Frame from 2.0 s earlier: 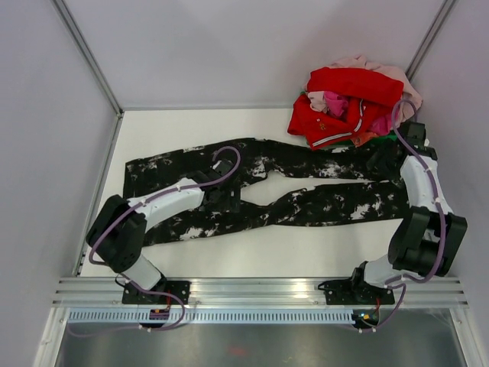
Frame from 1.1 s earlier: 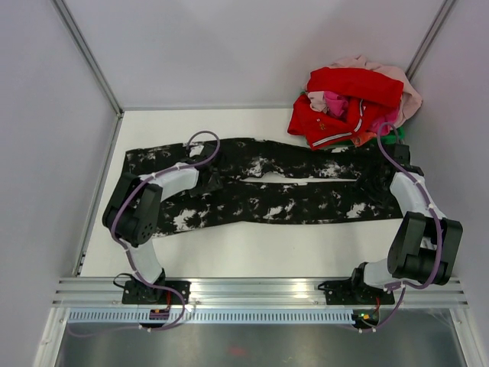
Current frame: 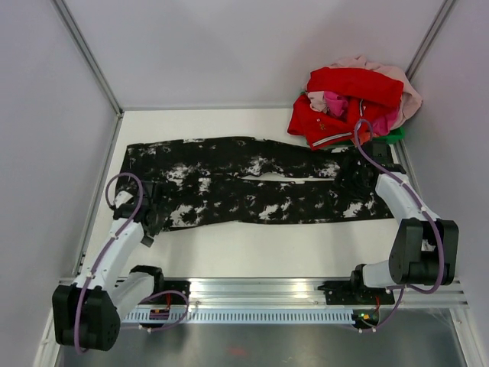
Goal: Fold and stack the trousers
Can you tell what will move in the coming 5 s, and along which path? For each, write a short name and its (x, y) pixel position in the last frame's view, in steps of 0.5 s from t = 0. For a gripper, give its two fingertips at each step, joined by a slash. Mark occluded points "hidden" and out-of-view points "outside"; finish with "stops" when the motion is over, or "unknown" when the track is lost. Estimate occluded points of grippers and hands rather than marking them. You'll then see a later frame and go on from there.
black and white tie-dye trousers: (244, 183) (244, 183) (244, 183) (245, 184) (246, 185) (244, 189) (241, 193) (241, 193) (242, 196) (244, 197) (243, 200)
robot's left gripper: (152, 237)/(165, 216) (151, 241)/(154, 232) (135, 229)/(135, 229) (141, 235)/(150, 210) (152, 224)/(152, 224) (135, 233)/(137, 227) (124, 214)/(137, 189) (139, 209)/(150, 186) (136, 213)/(146, 190) (138, 219)/(147, 198) (140, 216)/(140, 216)
robot's right gripper: (331, 186)/(347, 196) (330, 186)/(346, 195) (331, 190)/(347, 199) (330, 192)/(347, 202) (331, 192)/(348, 202) (330, 197)/(348, 207) (333, 201)/(351, 211) (342, 203)/(350, 208) (356, 222)/(362, 229) (362, 222)/(369, 231) (369, 177)/(379, 187)

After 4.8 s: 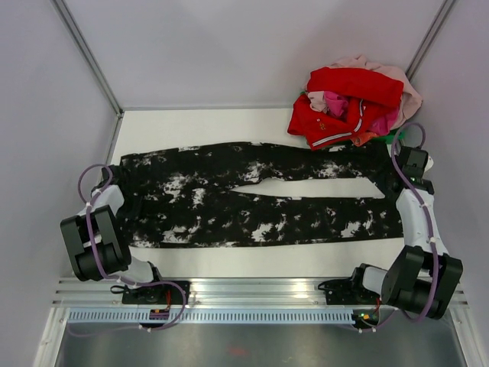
robot's left gripper: (141, 216)/(141, 215) (129, 221)/(129, 221) (112, 223)/(120, 201) (110, 207)/(119, 182) (109, 213)/(119, 189) (111, 214)/(122, 190) (164, 200)/(167, 197) (217, 227)/(217, 227) (241, 233)/(241, 233) (235, 234)/(236, 234) (187, 210)/(202, 201)
robot's right gripper: (371, 179)/(382, 190) (361, 175)/(370, 183) (361, 161)/(371, 172) (364, 171)/(374, 183) (377, 182)/(377, 182) (378, 192)/(383, 198) (341, 160)/(352, 166) (320, 220)/(320, 220) (334, 229)/(334, 229) (345, 229)/(345, 229) (308, 188)/(308, 188)

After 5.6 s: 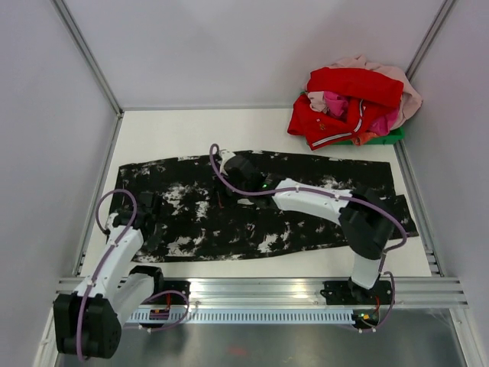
robot's left gripper: (154, 244)/(155, 240) (147, 251)/(147, 251) (120, 226)/(120, 225) (135, 194)/(136, 192) (162, 180)/(162, 180) (162, 172)/(162, 172) (162, 169)/(162, 169) (152, 151)/(156, 148) (158, 179)/(161, 177) stops
robot's right gripper: (211, 201)/(211, 201) (203, 203)/(203, 203) (198, 220)/(198, 220) (195, 222)/(195, 222) (195, 222)/(195, 222) (197, 221)/(197, 221) (204, 205)/(204, 205) (290, 137)/(298, 139) (330, 166)/(331, 166) (335, 171)/(335, 171) (348, 170)/(348, 170)

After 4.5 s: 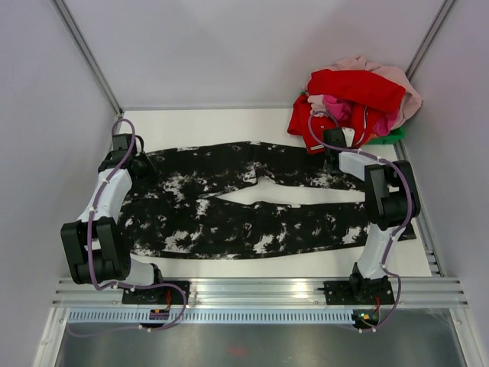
robot's left gripper: (158, 180)/(161, 178) (156, 182)/(159, 180) (145, 192)/(164, 177) (146, 208)/(164, 189) (159, 220)/(172, 199) (166, 224)/(180, 204) (168, 226)/(183, 206) (169, 229)/(182, 208) (149, 237)/(156, 211) (123, 253)/(124, 228) (130, 258)/(131, 235)
robot's right gripper: (336, 171)/(336, 171) (349, 169)/(349, 169) (335, 145)/(357, 152) (344, 136)/(369, 143) (350, 170)/(373, 184) (353, 190)/(369, 210) (360, 196)/(375, 219) (358, 201)/(370, 224) (353, 191)/(367, 212) (351, 181)/(365, 202) (356, 191)/(367, 214)

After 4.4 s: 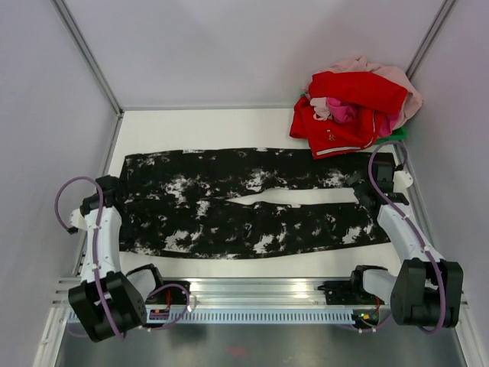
black and white tie-dye trousers: (249, 204) (249, 204) (249, 204) (249, 204) (249, 203) (249, 199) (248, 198) (245, 200) (238, 198) (232, 198) (233, 207)
robot's left gripper: (123, 250)/(125, 224) (129, 259)/(130, 235) (131, 249)/(132, 239) (133, 241)/(133, 241) (133, 240)/(133, 240) (131, 236)/(131, 236) (123, 226)/(123, 226) (118, 228)/(118, 228) (115, 225)/(115, 225) (112, 231)/(112, 231) (95, 237)/(95, 237)
robot's right gripper: (351, 182)/(365, 203) (355, 189)/(366, 211) (368, 203)/(376, 227) (375, 216)/(381, 241) (375, 234)/(382, 257) (384, 233)/(384, 233) (382, 230)/(382, 230) (384, 235)/(384, 235) (397, 223)/(397, 223) (416, 219)/(416, 219) (422, 223)/(422, 223)

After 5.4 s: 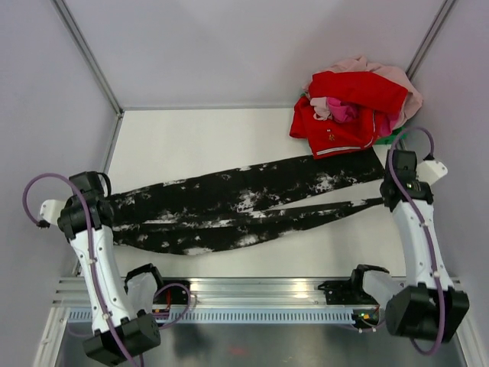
black and white tie-dye trousers: (233, 206) (230, 204) (229, 203) (230, 204) (230, 204) (231, 204) (231, 203) (229, 201) (223, 196) stops
robot's left gripper: (101, 229)/(101, 229) (107, 215)/(107, 215) (107, 210)/(107, 210) (110, 214)/(110, 214) (111, 213)/(111, 213) (113, 215)/(113, 215) (116, 214)/(116, 214) (115, 206)/(115, 206) (103, 194)/(103, 194) (99, 173)/(111, 154) (162, 171)/(162, 171)
robot's right gripper: (397, 196)/(397, 196) (375, 168)/(375, 168) (376, 159)/(376, 159) (372, 162)/(372, 162) (382, 158)/(382, 158) (383, 170)/(383, 170) (372, 164)/(372, 164) (362, 154)/(362, 154) (365, 145)/(383, 154) (361, 125)/(379, 135) (348, 157)/(351, 158)

